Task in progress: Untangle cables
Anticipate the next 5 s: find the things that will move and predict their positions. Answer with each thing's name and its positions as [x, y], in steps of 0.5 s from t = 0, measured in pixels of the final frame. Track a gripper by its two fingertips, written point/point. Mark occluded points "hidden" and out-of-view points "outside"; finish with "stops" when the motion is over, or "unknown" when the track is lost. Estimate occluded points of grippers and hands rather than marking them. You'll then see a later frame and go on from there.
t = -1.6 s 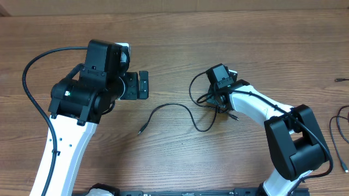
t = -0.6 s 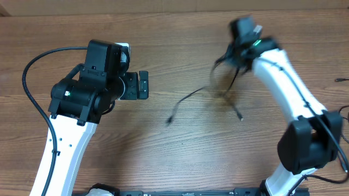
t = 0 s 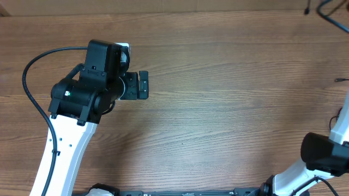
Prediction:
black USB cable: [327, 5] [331, 10] [335, 14] [329, 54] stops
robot's right gripper: outside outside outside outside [348, 41]/outside [338, 56]/outside [290, 71]/[320, 90] [253, 89]/[281, 100] [234, 92]/[259, 102] stops

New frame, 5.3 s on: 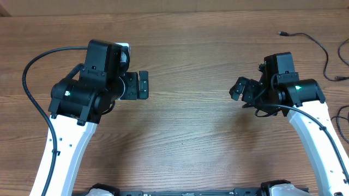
robot's left gripper: [114, 81]/[146, 81] [114, 81]/[146, 81] [114, 81]/[146, 81] [113, 81]/[145, 81] [112, 91]/[143, 94] [110, 100]/[140, 106] [103, 107]/[133, 112] [104, 114]/[133, 116] [104, 114]/[133, 117] [104, 114]/[133, 117] [101, 114]/[129, 116]

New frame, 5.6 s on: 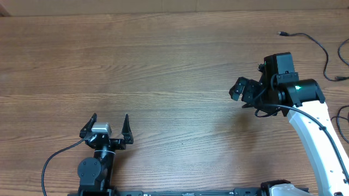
robot's right gripper: [232, 93]/[257, 103] [232, 93]/[257, 103] [232, 86]/[257, 96] [241, 64]/[265, 69] [244, 89]/[267, 87] [245, 105]/[267, 99] [243, 111]/[265, 106] [236, 116]/[263, 107] stops

